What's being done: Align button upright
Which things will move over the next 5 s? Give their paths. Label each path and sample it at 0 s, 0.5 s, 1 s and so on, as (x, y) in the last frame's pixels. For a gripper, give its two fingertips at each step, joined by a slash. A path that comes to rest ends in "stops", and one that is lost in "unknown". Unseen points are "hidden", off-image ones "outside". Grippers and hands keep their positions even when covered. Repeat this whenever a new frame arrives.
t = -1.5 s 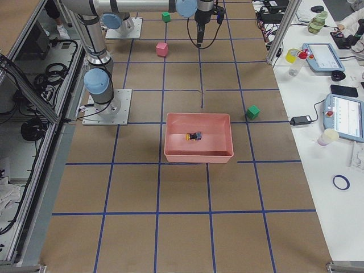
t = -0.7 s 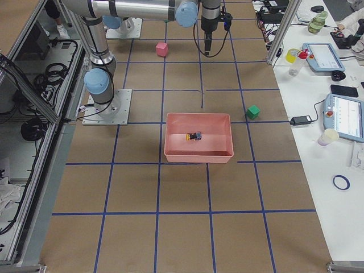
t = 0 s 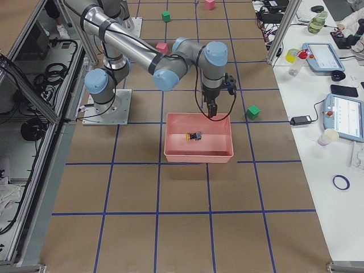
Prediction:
robot's right gripper: (205, 109)/(209, 123) (195, 121)/(198, 135) (193, 125)/(196, 138) (192, 126)/(194, 140) (190, 123)/(192, 137) (191, 129)/(193, 135) (198, 121)/(198, 121) (206, 105)/(207, 106) (196, 114)/(199, 128) (193, 125)/(196, 140) (190, 128)/(192, 141)

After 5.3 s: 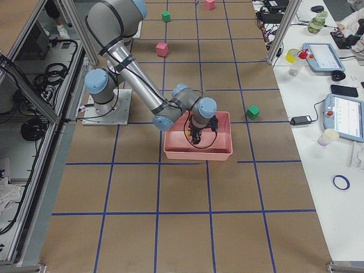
yellow-capped black push button: (193, 134) (200, 124) (206, 110) (208, 88) (211, 67) (213, 52) (212, 54) (212, 55) (211, 56) stops
robot's left gripper: outside outside outside outside outside outside outside (192, 4)/(193, 11) (195, 25)/(196, 32) (200, 38)/(202, 46) (204, 47)/(206, 55)
robot's right gripper: (191, 132)/(192, 139) (197, 129)/(198, 134) (206, 103)/(206, 108) (215, 69)/(215, 74) (213, 54)/(213, 58) (211, 52)/(210, 55) (210, 46)/(210, 56) (212, 52)/(212, 64) (199, 42)/(199, 54) (197, 42)/(197, 54) (200, 50)/(198, 61)

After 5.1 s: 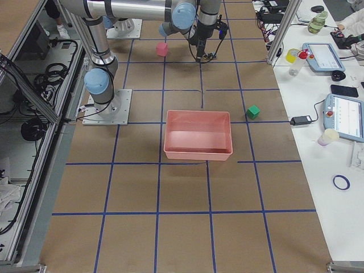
yellow-capped black push button: (209, 56) (209, 56) (209, 56) (209, 56) (209, 56) (208, 54) (206, 52) (202, 51) (198, 51) (197, 53) (198, 55)
robot's left gripper: (205, 48)/(208, 56) (206, 50)/(208, 58) (205, 52)/(207, 59) (207, 52)/(208, 59) (207, 53)/(208, 58) (209, 52)/(210, 56) (208, 49)/(209, 52) (198, 49)/(200, 52) (195, 48)/(198, 50) (195, 52)/(199, 54) (197, 53)/(200, 54)
robot's right gripper: (200, 51)/(198, 61) (199, 51)/(197, 62) (200, 44)/(199, 56) (194, 35)/(194, 47) (193, 36)/(193, 48) (191, 36)/(192, 48) stops

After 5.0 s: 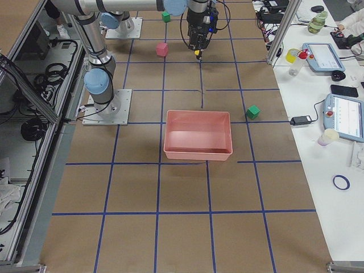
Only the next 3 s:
robot's left gripper: (197, 53)/(200, 54) (195, 48)/(204, 51) (195, 30)/(202, 34) (190, 2)/(190, 9) outside outside outside

